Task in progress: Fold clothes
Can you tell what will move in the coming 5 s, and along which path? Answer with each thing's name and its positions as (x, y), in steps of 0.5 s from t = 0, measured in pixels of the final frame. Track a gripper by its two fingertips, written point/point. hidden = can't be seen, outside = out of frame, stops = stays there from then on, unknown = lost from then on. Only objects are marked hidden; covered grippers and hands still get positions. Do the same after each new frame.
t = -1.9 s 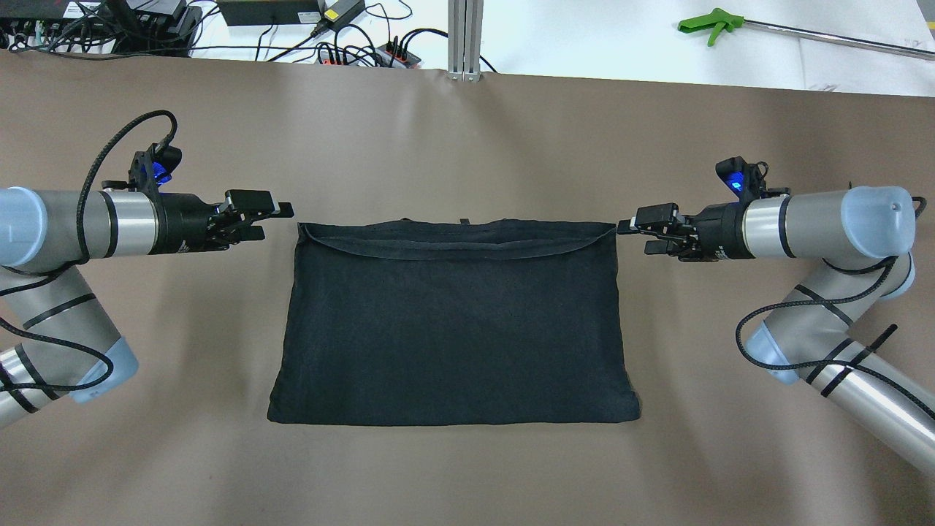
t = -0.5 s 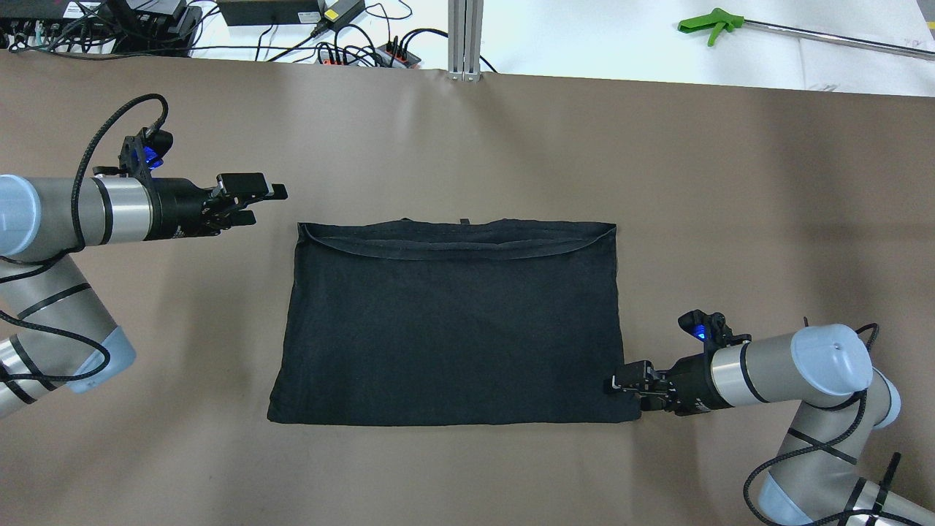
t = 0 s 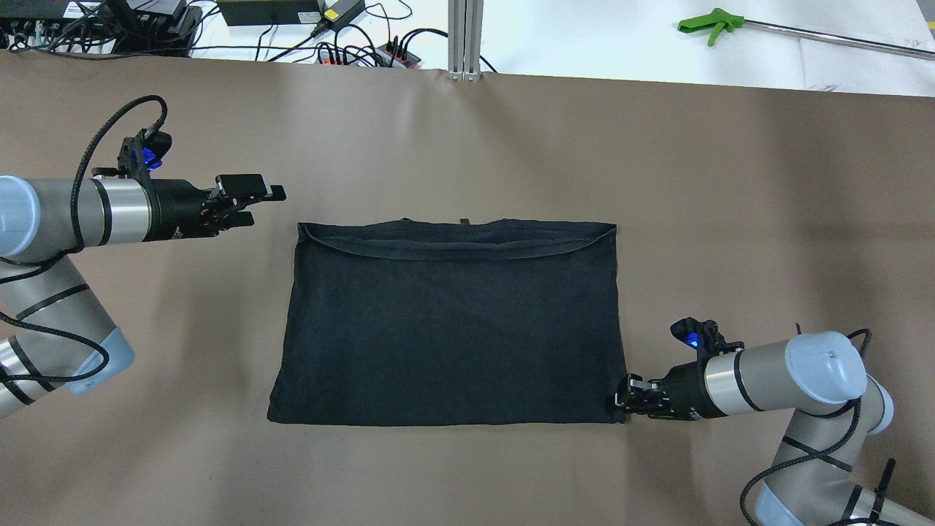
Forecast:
black T-shirt: (454, 324) (466, 368) (468, 390) (470, 409) (470, 409) (470, 409) (470, 409) (470, 409) (470, 409) (470, 409) (469, 398)
robot's left gripper: (255, 217)/(284, 193) (254, 216)/(283, 192) (255, 215)/(284, 193) (252, 235)/(284, 212) (247, 325)/(282, 302) (260, 375)/(298, 358) (250, 382)/(288, 366) (253, 384)/(288, 370) (269, 393)/(291, 384) (285, 394)/(287, 393) (278, 348)/(280, 348)
robot's right gripper: (608, 414)/(610, 414) outside outside (602, 463)/(641, 475) (629, 398)/(667, 415) (633, 387)/(671, 406) stops

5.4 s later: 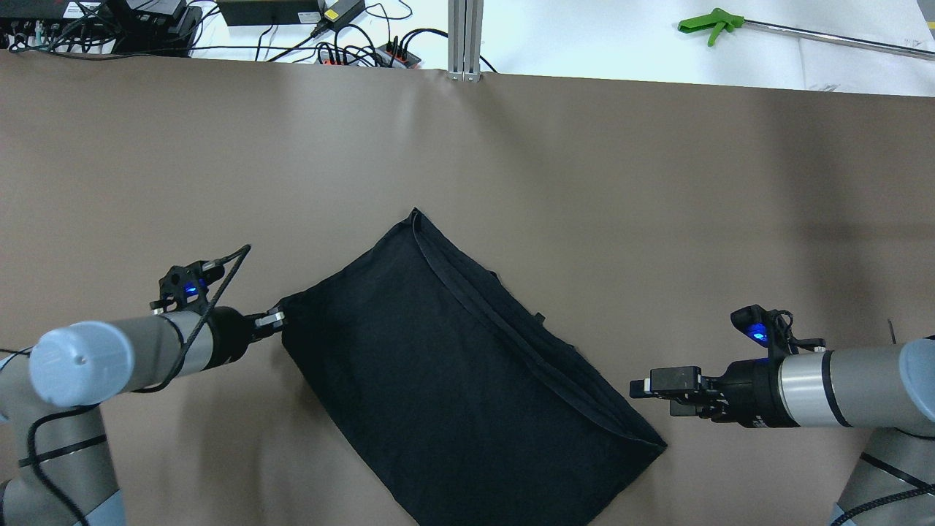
black T-shirt: (467, 387) (466, 352) (468, 344) (470, 319) stops
robot's left gripper: (316, 285)/(318, 284) (347, 213)/(349, 212) (397, 180)/(399, 179) (404, 164)/(406, 163) (370, 144)/(401, 132) (339, 136)/(383, 120) (315, 149)/(360, 137) (302, 154)/(347, 145) stops
robot's right gripper: (634, 387)/(672, 405) (634, 387)/(672, 405) (635, 385)/(673, 404) (636, 381)/(674, 400) (622, 359)/(662, 379) (571, 292)/(620, 306) (557, 230)/(610, 231) (528, 192)/(576, 190) (522, 184)/(566, 181) (532, 192)/(561, 189) (540, 194)/(562, 191)

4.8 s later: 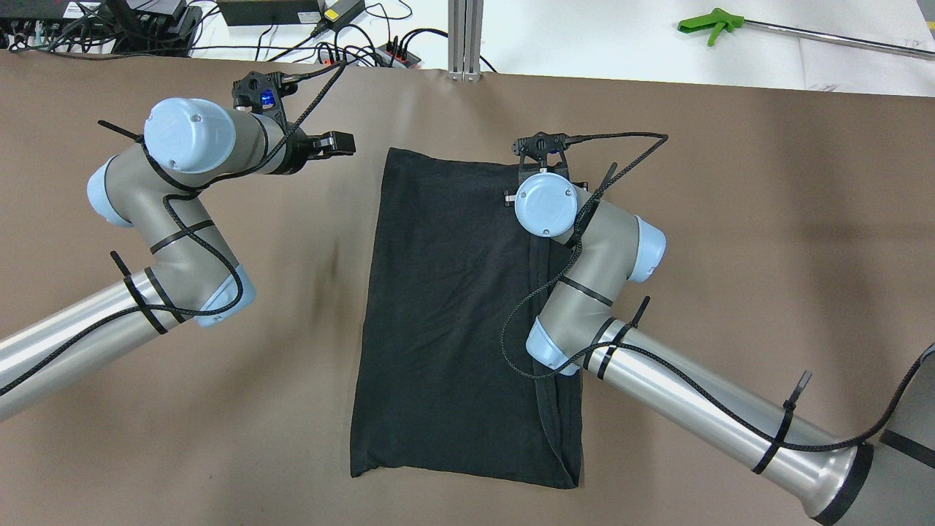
robot's left gripper: (305, 159)/(350, 150) (305, 159)/(350, 150) (306, 158)/(351, 149) (307, 160)/(352, 151) (309, 161)/(353, 151) (319, 166)/(364, 156) (321, 168)/(366, 158) (322, 170)/(367, 158) (321, 170)/(366, 159) (325, 174)/(370, 163) (330, 175)/(375, 164)
robot's right gripper: (536, 193)/(563, 191) (542, 193)/(560, 191) (562, 191)/(563, 191) (577, 193)/(581, 192) (562, 200)/(604, 189) (580, 204)/(624, 192) (587, 207)/(631, 196) (572, 203)/(620, 194) (548, 238)/(596, 237) (568, 264)/(615, 264) (605, 288)/(656, 287)

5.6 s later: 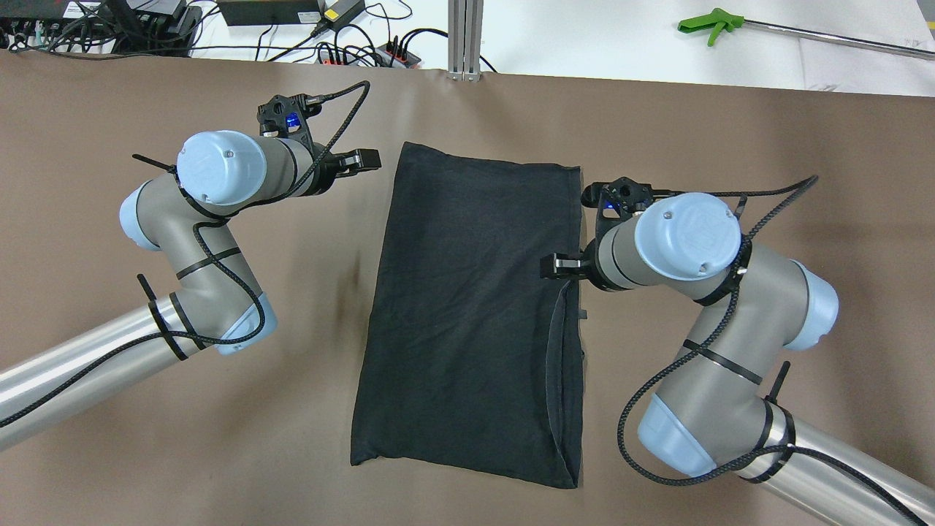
robot's left gripper: (330, 175)/(374, 164) (332, 175)/(376, 164) (336, 177)/(381, 166) (344, 177)/(389, 166) (349, 179)/(394, 168) (350, 179)/(395, 168) (351, 178)/(396, 167) (353, 178)/(398, 168) (357, 176)/(403, 165) stops
robot's right gripper: (536, 273)/(589, 276) (528, 308)/(580, 311) (553, 322)/(604, 325) (581, 335)/(634, 336) (596, 347)/(651, 348) (542, 332)/(596, 347) (515, 376)/(565, 396) (514, 408)/(563, 427) (516, 414)/(562, 431) (502, 414)/(545, 430) (512, 415)/(515, 416)

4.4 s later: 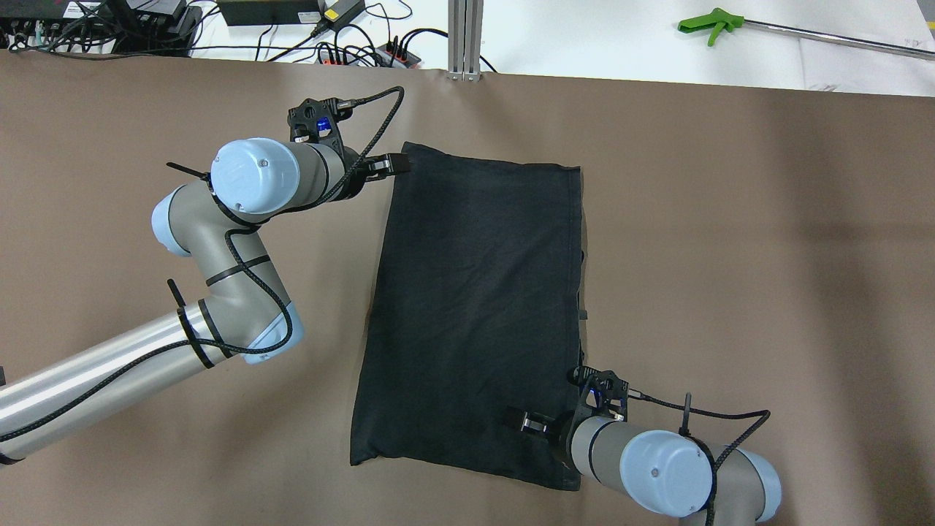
black T-shirt: (476, 316) (472, 312) (467, 309) (465, 306) (466, 303) (469, 301) (471, 299) (474, 297) (479, 307) (490, 335) (501, 362)
robot's left gripper: (358, 177)/(403, 167) (363, 175)/(409, 165) (370, 170)/(415, 158) (377, 213)/(420, 191) (325, 325)/(368, 303) (339, 389)/(379, 373) (339, 422)/(378, 408) (350, 434)/(386, 423) (383, 430)/(385, 430) (384, 439)/(385, 438) (406, 463)/(407, 463)
robot's right gripper: (505, 414)/(550, 431) (510, 415)/(518, 418) (509, 408)/(511, 409) (511, 400)/(514, 401) (518, 394)/(520, 395) (527, 386)/(530, 387) (529, 385)/(531, 386) (533, 384)/(536, 385) (537, 383)/(539, 384) (565, 413)/(568, 415) (567, 481)/(569, 482)

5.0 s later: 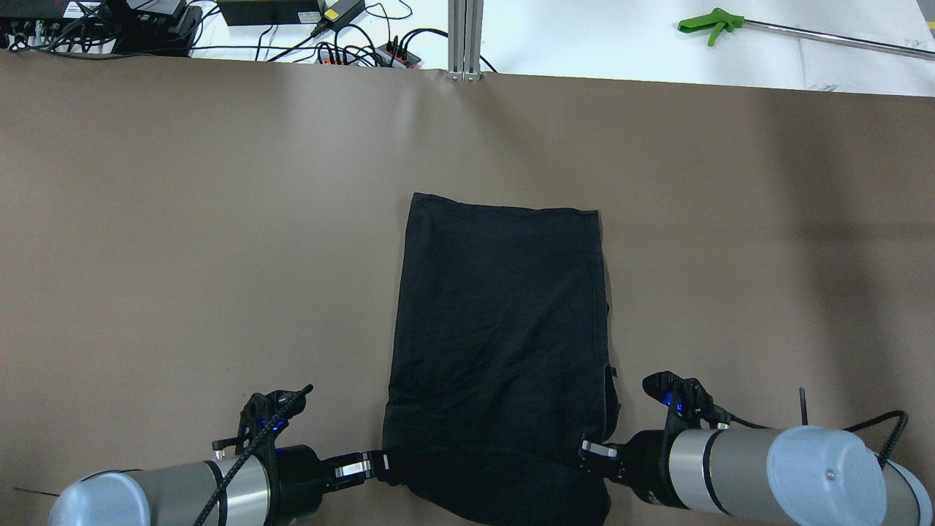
black T-shirt: (501, 362) (507, 356) (509, 323) (511, 308) stops
robot's left gripper: (406, 463)/(407, 463) (399, 423)/(400, 422) (404, 318)/(405, 318) (411, 281)/(412, 280) (429, 268)/(430, 267) (414, 228)/(432, 216) (365, 187)/(406, 157) (326, 163)/(367, 137) (136, 86)/(187, 82) outside outside
robot's right gripper: (567, 481)/(569, 483) (584, 430)/(586, 432) (581, 345)/(583, 347) (579, 306)/(581, 307) (577, 292)/(580, 294) (577, 264)/(609, 286) (553, 286)/(601, 317) (564, 297)/(619, 315) (729, 230)/(793, 223) outside outside

